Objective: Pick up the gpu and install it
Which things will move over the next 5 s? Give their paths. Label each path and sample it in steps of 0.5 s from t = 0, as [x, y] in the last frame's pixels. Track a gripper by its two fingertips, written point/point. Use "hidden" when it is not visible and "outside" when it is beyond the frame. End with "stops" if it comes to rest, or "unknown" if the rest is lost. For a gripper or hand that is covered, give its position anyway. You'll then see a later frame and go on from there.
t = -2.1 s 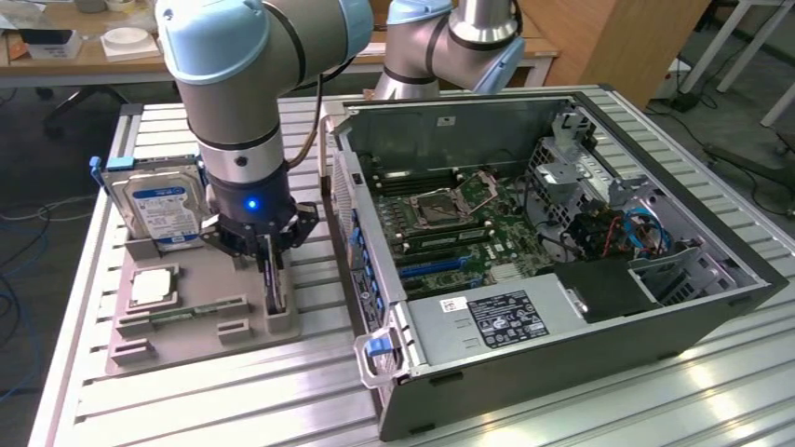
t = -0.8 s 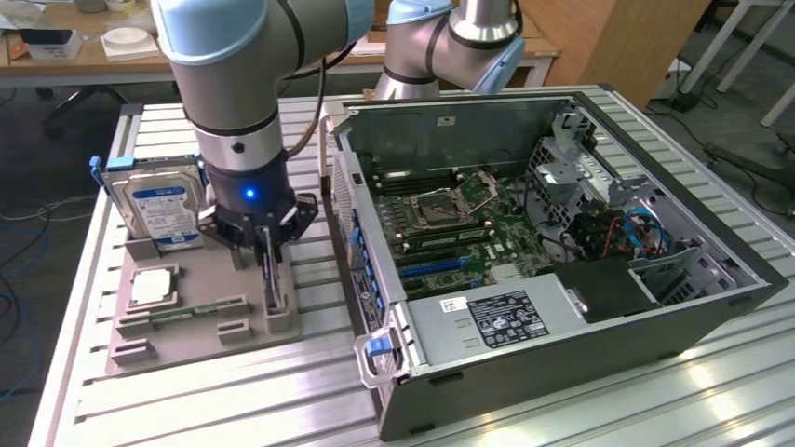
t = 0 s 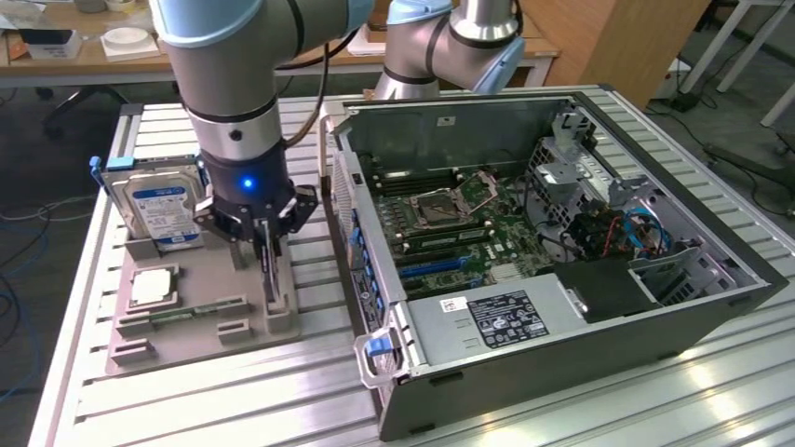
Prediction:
graphics card: [268, 258] [267, 255] [267, 252] [266, 249] [265, 245] [264, 241] [263, 238] [262, 234] [262, 230] [261, 226] [261, 223]
gripper: [277, 250]/[263, 252] [277, 247]/[262, 249] [276, 243]/[261, 246] [275, 240]/[261, 243] [275, 238]/[260, 240] [274, 235]/[260, 237] [274, 232]/[259, 234] [273, 228]/[258, 230] [272, 224]/[257, 226] [272, 220]/[256, 222] [271, 217]/[256, 219]

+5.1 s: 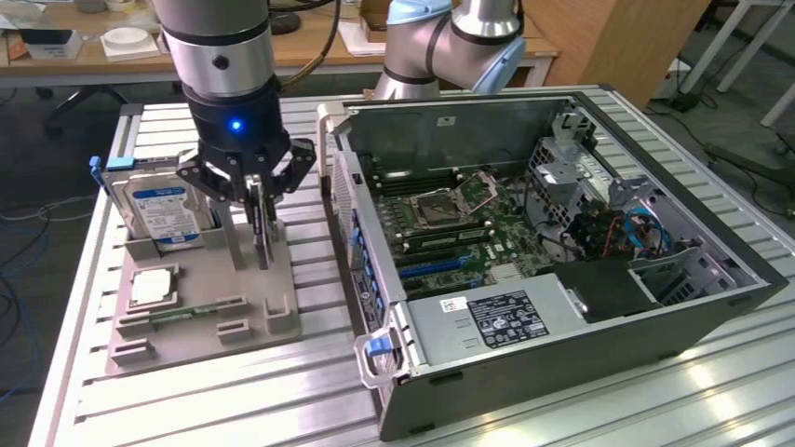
graphics card: [261, 222] [260, 219] [260, 215] [259, 212] [258, 208] [258, 204] [257, 200] [256, 196] [255, 190] [254, 185] [252, 179]
gripper: [271, 216]/[256, 218] [271, 213]/[255, 215] [270, 210]/[254, 212] [269, 207]/[253, 209] [269, 204]/[253, 206] [268, 200]/[252, 202] [268, 197]/[251, 199] [267, 193]/[251, 195] [266, 188]/[249, 190] [265, 183]/[248, 185] [264, 178]/[247, 180]

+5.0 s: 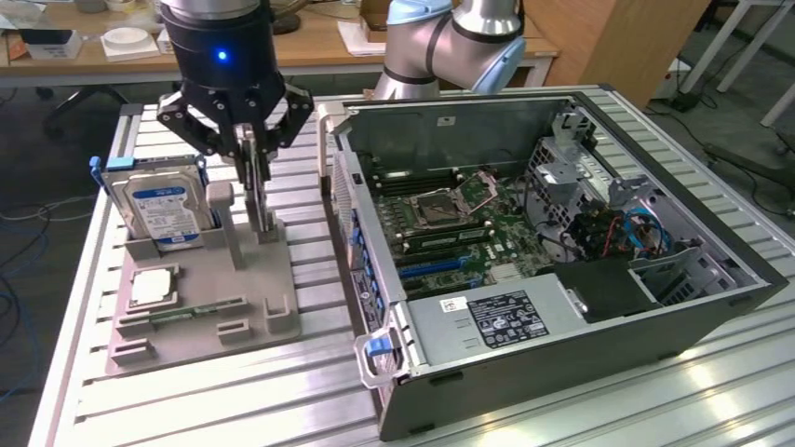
graphics card: [252, 179] [251, 174] [250, 169] [250, 164] [249, 159] [248, 155] [247, 150] [247, 149] [252, 149] [265, 148] [278, 147]
gripper: [264, 178]/[247, 180] [264, 174]/[246, 176] [263, 168]/[245, 170] [262, 163]/[244, 165] [261, 162]/[243, 163] [261, 162]/[243, 164] [260, 158]/[242, 160] [260, 157]/[242, 159] [266, 156]/[247, 158] [277, 155]/[259, 157] [289, 154]/[271, 156]

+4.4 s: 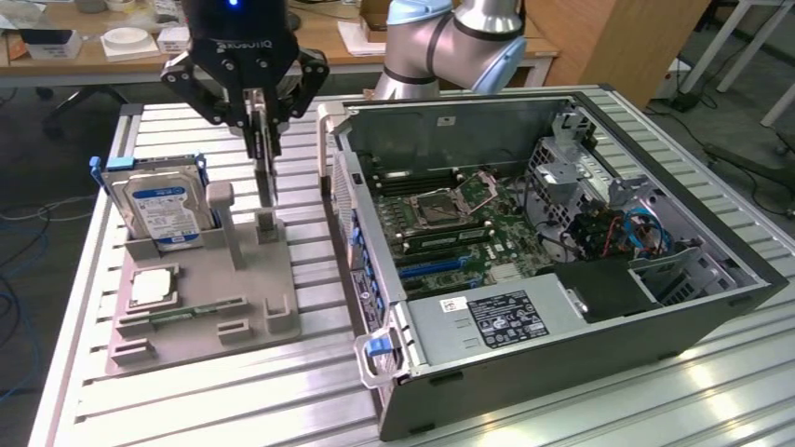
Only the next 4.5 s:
graphics card: [262, 148] [275, 147] [287, 146] [298, 145] [306, 144] [315, 143] [325, 142] [339, 141] [354, 140] [364, 139]
gripper: [275, 155]/[257, 157] [287, 154]/[269, 156] [297, 153]/[279, 155] [306, 152]/[289, 154] [313, 152]/[296, 153] [321, 151]/[304, 153] [329, 150]/[312, 152] [343, 149]/[326, 151] [358, 147]/[342, 149] [369, 146]/[353, 148]

